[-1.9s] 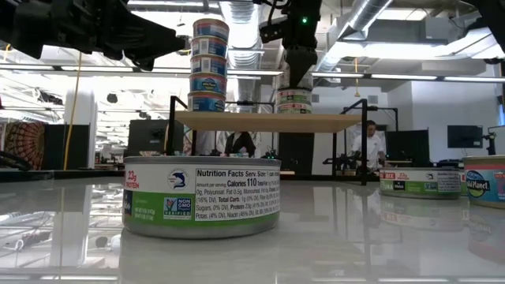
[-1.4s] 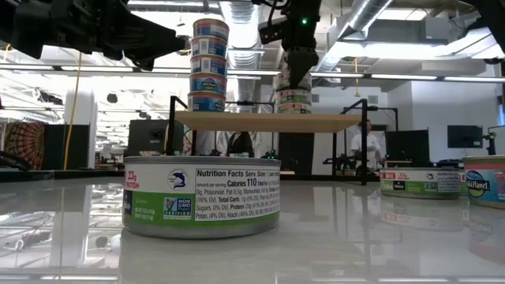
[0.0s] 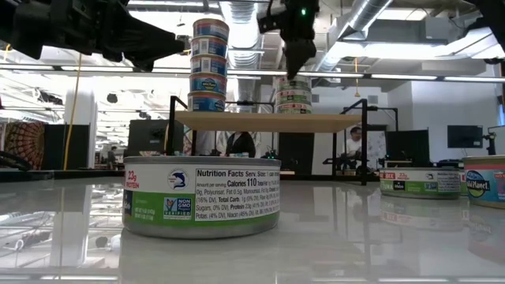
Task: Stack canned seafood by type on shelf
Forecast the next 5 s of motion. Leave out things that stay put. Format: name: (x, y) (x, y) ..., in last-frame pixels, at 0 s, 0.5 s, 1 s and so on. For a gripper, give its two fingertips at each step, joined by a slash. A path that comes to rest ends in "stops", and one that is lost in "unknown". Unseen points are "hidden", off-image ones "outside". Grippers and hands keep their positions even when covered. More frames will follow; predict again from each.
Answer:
green and white tuna can: (202, 196) (202, 196) (202, 196) (202, 196) (202, 196) (202, 196) (200, 196) (225, 177) (251, 158) (282, 156) (315, 158)
robot's left gripper: (183, 47)/(176, 41) (183, 48)/(175, 42) (180, 44)/(172, 33) (174, 52)/(167, 39) (192, 92)/(183, 72) (216, 157)/(220, 150) (200, 175)/(200, 170) (189, 211)/(189, 211) (202, 213)/(202, 213) (208, 156)/(208, 156) (281, 105)/(291, 93)
robot's right gripper: (290, 79)/(288, 67) (309, 90)/(311, 82) (324, 65)/(330, 68) (381, 115)/(386, 123) (326, 110)/(333, 128) (362, 56)/(364, 75) (368, 57)/(370, 73) (367, 54)/(369, 72) (375, 53)/(376, 68) (387, 46)/(388, 60) (412, 49)/(410, 60)

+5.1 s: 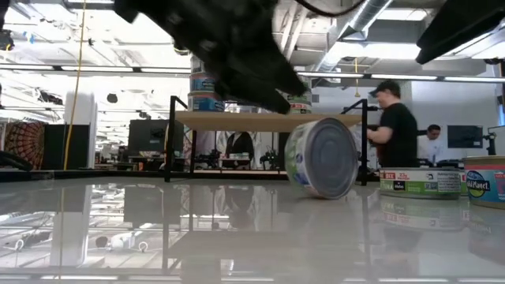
green and white tuna can: (321, 159) (328, 128) (335, 97) (342, 65) (341, 0) hidden hidden hidden (320, 9) (306, 24) (311, 7)
robot's left gripper: (293, 112)/(308, 96) (315, 172)/(341, 163) (329, 148)/(337, 143) (321, 69)/(328, 57) outside outside outside outside (306, 16)/(308, 0) (295, 27)/(297, 14) (299, 9)/outside
robot's right gripper: (417, 49)/(413, 59) (417, 47)/(414, 58) (432, 50)/(428, 58) (426, 8)/(414, 11) outside outside outside outside outside (340, 7)/(340, 23) outside/(328, 9)

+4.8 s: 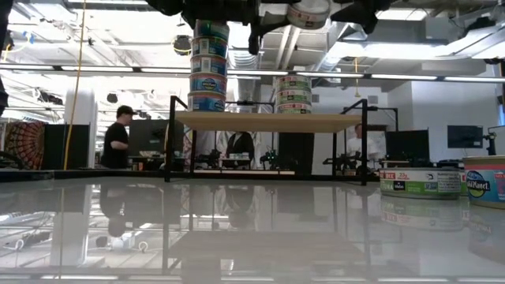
green and white tuna can: (309, 11) (314, 1) (315, 2) (315, 1) (313, 18) (311, 35) (309, 52) (298, 62) (300, 66) stops
robot's left gripper: (297, 17)/(299, 3) (303, 3)/outside (304, 2)/outside (304, 1)/outside outside outside outside (254, 19)/(250, 20) stops
robot's right gripper: (331, 3)/(329, 20) outside/(325, 3) outside/(309, 8) outside outside (308, 40)/(311, 53) (303, 45)/(305, 57) (293, 56)/(296, 68) (294, 61)/(298, 74) (295, 60)/(302, 79) (300, 57)/(307, 75)

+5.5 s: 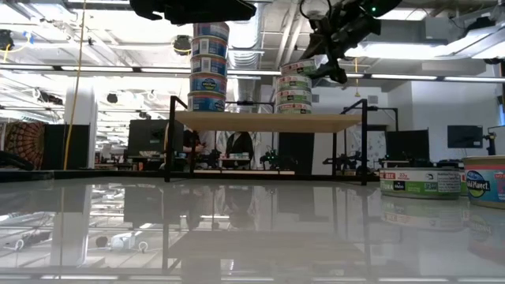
green and white tuna can: (420, 183) (420, 183) (420, 183) (420, 183) (420, 183) (420, 183) (420, 183) (414, 177) (407, 173) (410, 184) (389, 184)
robot's left gripper: (256, 12)/(253, 15) (256, 10)/(254, 11) (254, 27)/(260, 23) (258, 49)/(264, 35) (258, 38)/(247, 14) (264, 57)/(261, 42) (292, 101)/(300, 91) (290, 93)/(300, 88) (271, 84)/(278, 80) stops
robot's right gripper: (298, 63)/(305, 80) (299, 62)/(307, 78) (319, 17)/(325, 30) (347, 1)/(350, 19) outside/(363, 9) (396, 70)/(391, 78) (427, 120)/(417, 121) (410, 171)/(396, 162) (345, 135)/(332, 133) (395, 164)/(377, 157) (350, 166)/(338, 166)

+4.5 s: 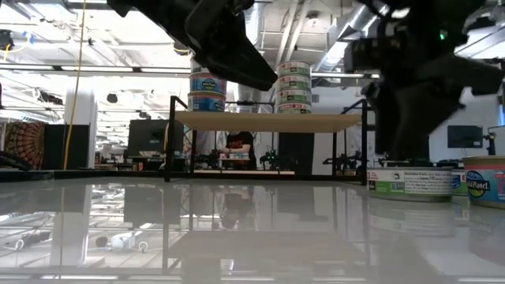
green and white tuna can: (410, 184) (389, 184) (393, 167) (383, 160) (387, 176) (388, 182) (386, 184) (379, 185) (353, 185) (346, 185) (336, 184)
robot's left gripper: (270, 88)/(275, 81) (271, 86)/(276, 80) (270, 84)/(274, 80) (269, 86)/(273, 82) (269, 84)/(274, 82) (264, 80)/(267, 77) (225, 53)/(220, 30) (191, 39)/(185, 15) (191, 37)/(185, 15) (191, 42)/(189, 22) (193, 58)/(190, 39)
robot's right gripper: (395, 164)/(377, 157) (350, 166)/(338, 166) (344, 199)/(332, 194) (328, 194)/(318, 192) (335, 175)/(328, 175) (337, 138)/(330, 141) (342, 161)/(333, 163) (337, 179)/(333, 180) (323, 193)/(320, 192) (308, 197)/(306, 194) (302, 144)/(302, 144)

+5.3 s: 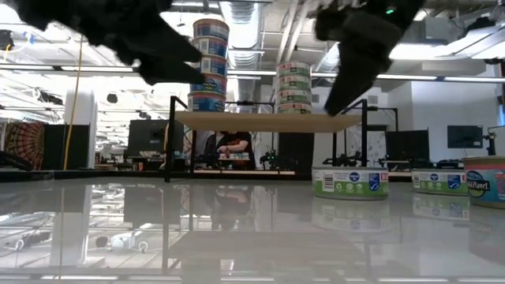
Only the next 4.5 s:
green and white tuna can: (350, 183) (350, 183) (350, 183) (347, 183) (345, 183) (329, 171) (317, 159) (323, 161) (317, 161) (314, 162)
robot's left gripper: (209, 79)/(207, 59) (288, 134)/(309, 117) (314, 179)/(337, 170) (318, 179)/(318, 179) (310, 183)/(310, 183) (303, 187)/(303, 187) (291, 194)/(291, 194) (288, 177)/(288, 177) (281, 132)/(281, 132) (266, 118)/(266, 118)
robot's right gripper: (330, 113)/(331, 116) (383, 108)/(379, 109) (418, 105)/(405, 105) (455, 98)/(419, 98) (452, 85)/(410, 86) (397, 133)/(368, 120) (373, 123)/(348, 110) (363, 129)/(352, 123) (386, 127)/(371, 126) (386, 126)/(378, 122)

